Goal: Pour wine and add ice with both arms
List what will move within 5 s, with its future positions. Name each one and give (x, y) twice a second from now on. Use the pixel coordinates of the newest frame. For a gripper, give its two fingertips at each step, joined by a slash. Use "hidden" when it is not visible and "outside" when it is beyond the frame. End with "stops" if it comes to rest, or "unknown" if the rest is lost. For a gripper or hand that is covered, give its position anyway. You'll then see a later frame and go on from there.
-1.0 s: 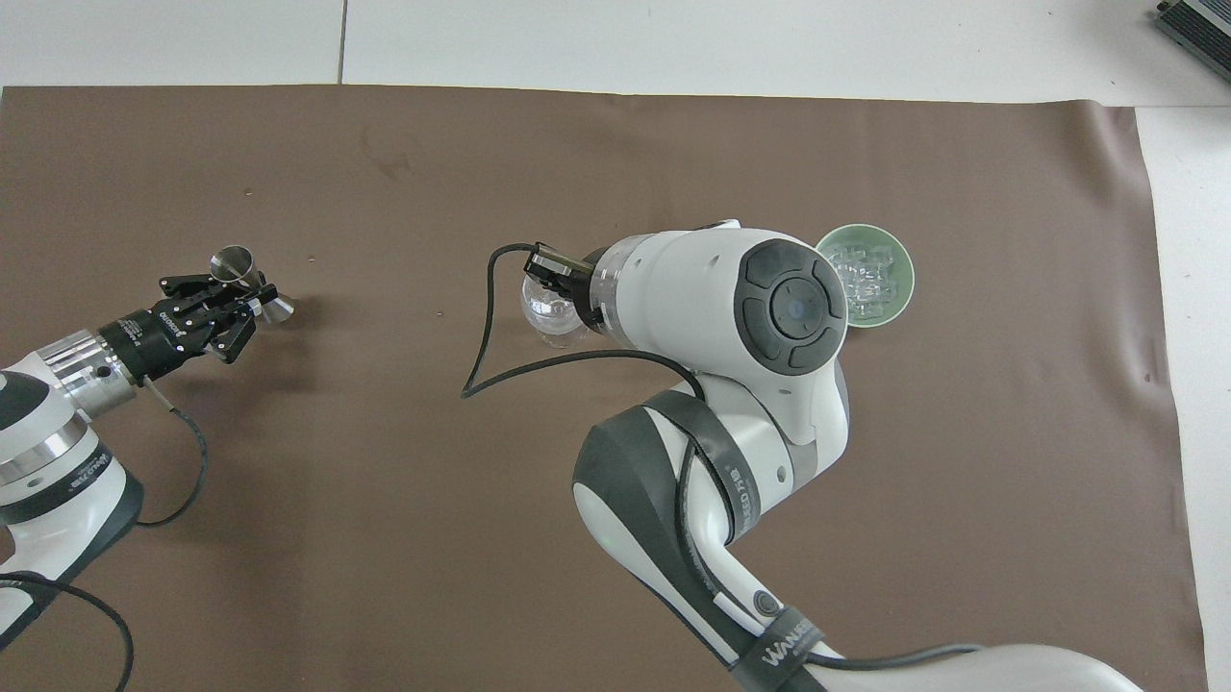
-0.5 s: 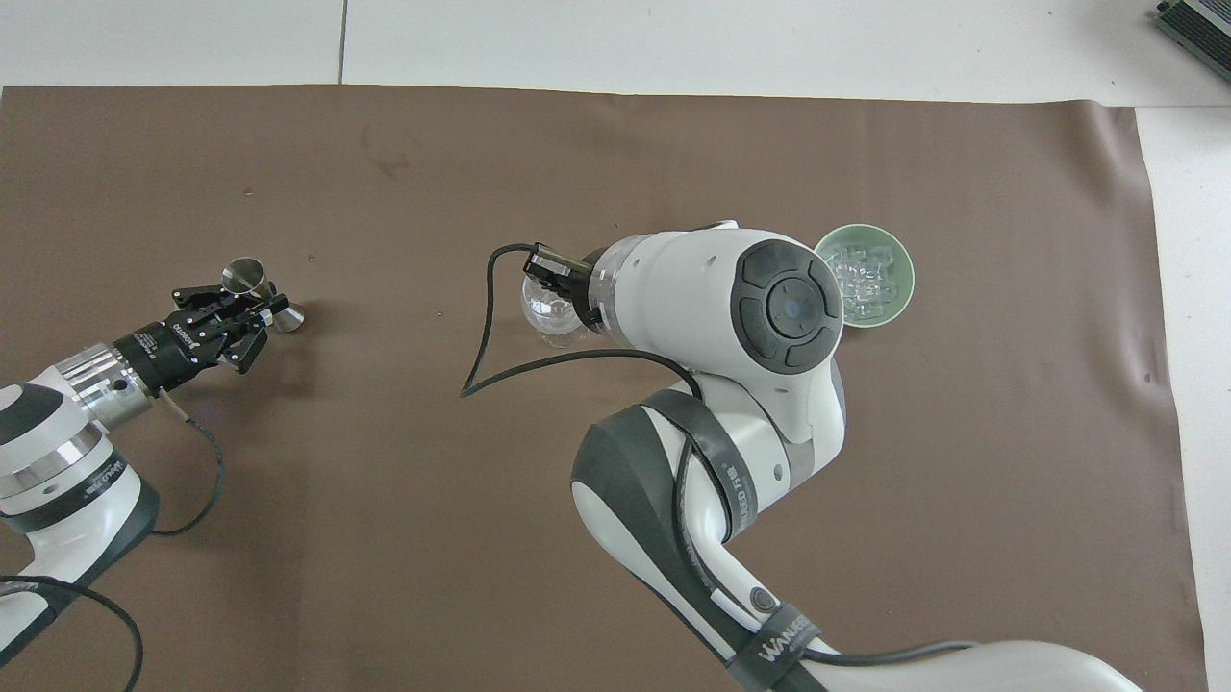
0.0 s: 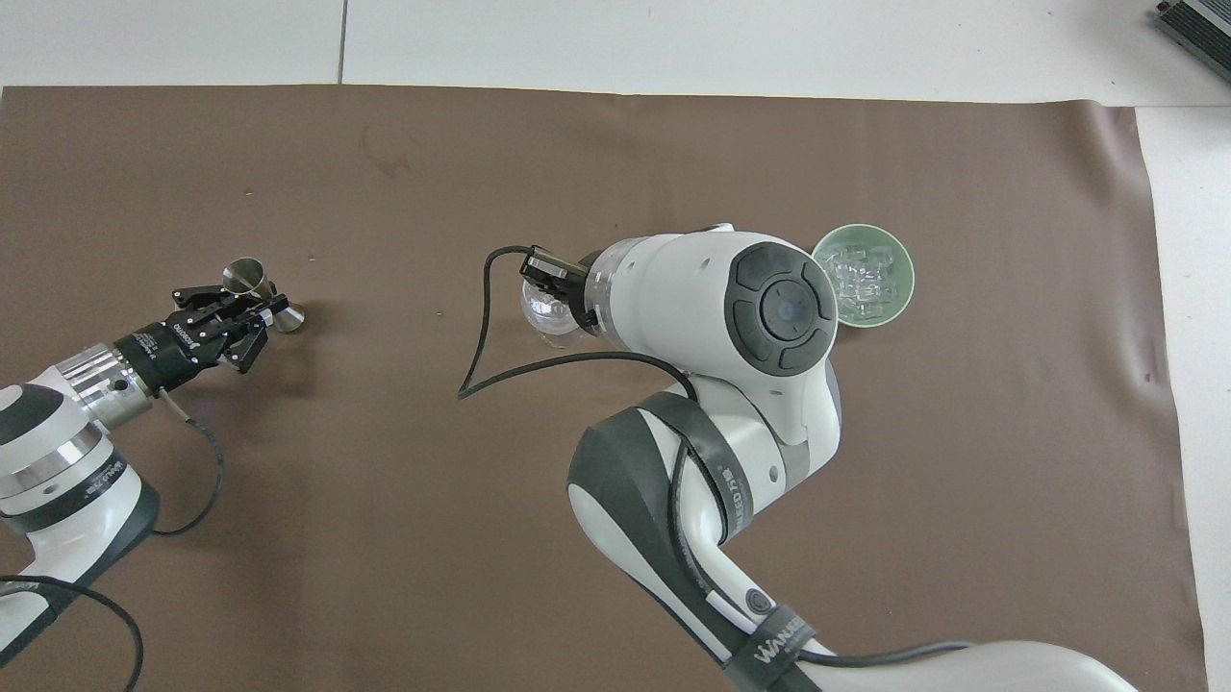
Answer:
robot's left gripper: (274, 286)/(284, 295) (276, 286)/(286, 296) (270, 282)/(289, 302) (256, 276)/(292, 314) (253, 284)/(292, 333) (220, 301)/(256, 356) (156, 314)/(180, 383) (93, 295)/(96, 372) (102, 266)/(64, 339) (103, 278)/(34, 329) (162, 295)/(73, 317)
robot's right gripper: (566, 293)/(548, 284) (566, 293)/(548, 284) (569, 295)/(545, 283) (574, 299)/(547, 284) (651, 310)/(619, 293) (828, 308)/(787, 296) (1012, 344)/(919, 332) (1156, 345)/(1056, 338) outside/(1164, 367) outside/(1138, 364) outside/(1171, 369)

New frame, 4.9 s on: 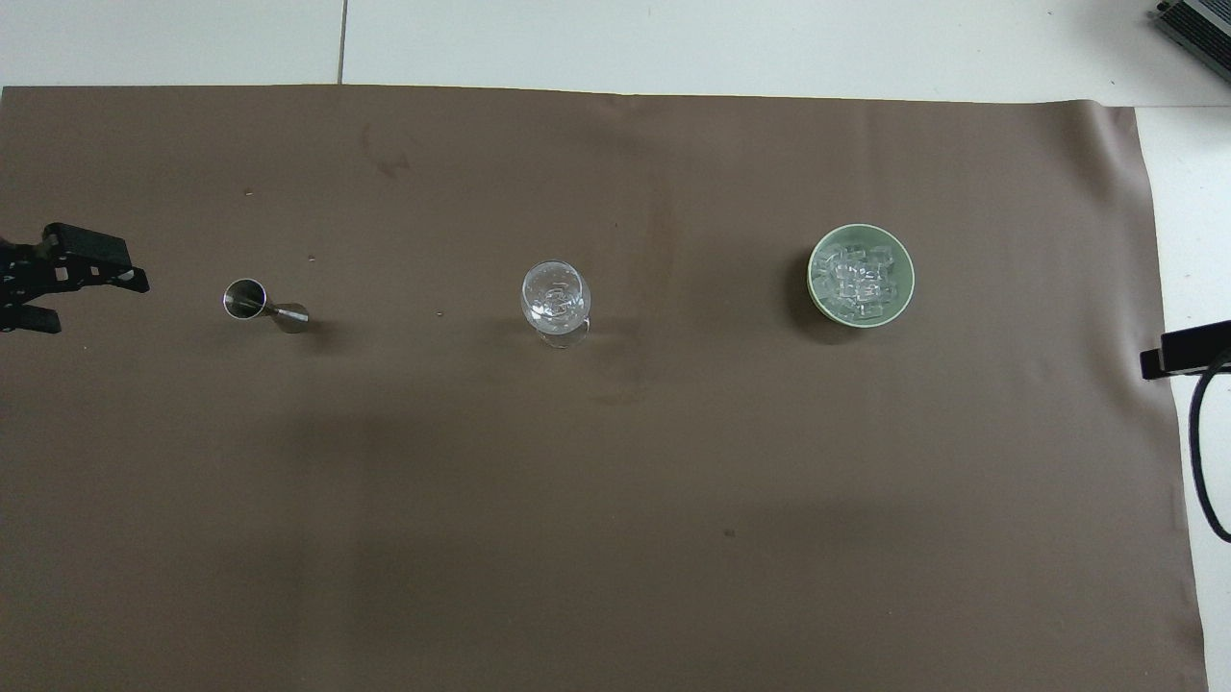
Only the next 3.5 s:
robot's left gripper: (157, 291)/(69, 316) (193, 333)/(90, 340) (195, 366)/(85, 366) (179, 352)/(69, 355) (177, 349)/(67, 353) (178, 350)/(68, 354) (171, 346)/(60, 351) (170, 345)/(59, 350)
robot's right gripper: outside/(1166, 368) outside/(1186, 372) outside/(1180, 371) outside/(1187, 367) stops

